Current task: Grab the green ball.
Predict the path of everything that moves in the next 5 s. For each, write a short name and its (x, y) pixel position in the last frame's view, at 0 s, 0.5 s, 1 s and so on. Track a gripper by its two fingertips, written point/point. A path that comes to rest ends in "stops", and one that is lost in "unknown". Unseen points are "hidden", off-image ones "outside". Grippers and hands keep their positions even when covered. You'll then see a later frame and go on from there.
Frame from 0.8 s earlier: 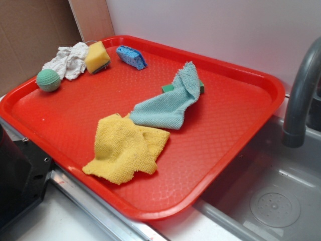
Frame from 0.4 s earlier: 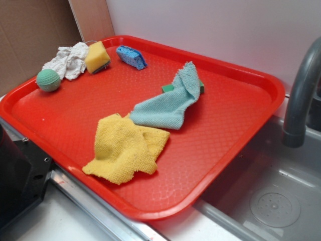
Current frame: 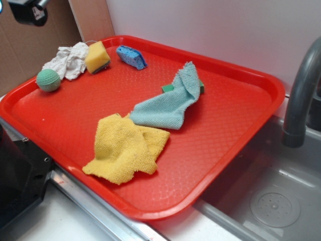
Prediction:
green dimpled ball: (49, 80) (49, 80) (47, 83) (37, 89) (22, 94) (17, 94) (20, 92) (20, 91) (21, 92) (24, 91) (28, 87)
robot's right gripper: outside/(37, 28) (6, 48)/(44, 46) (28, 81)/(61, 75) (10, 101)/(36, 98) (1, 90)/(12, 91) (34, 44)/(48, 47) (20, 42)/(50, 49) (18, 52)/(32, 66) (25, 76)/(28, 96) (30, 88)/(33, 107) (31, 94)/(33, 106)

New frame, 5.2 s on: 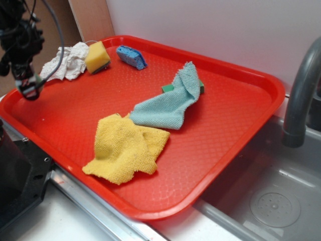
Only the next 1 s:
green dimpled ball: (30, 84) (37, 45) (35, 30)
robot's right gripper: (38, 85)/(41, 96) (51, 42)/(62, 49) (40, 37)/(55, 39)

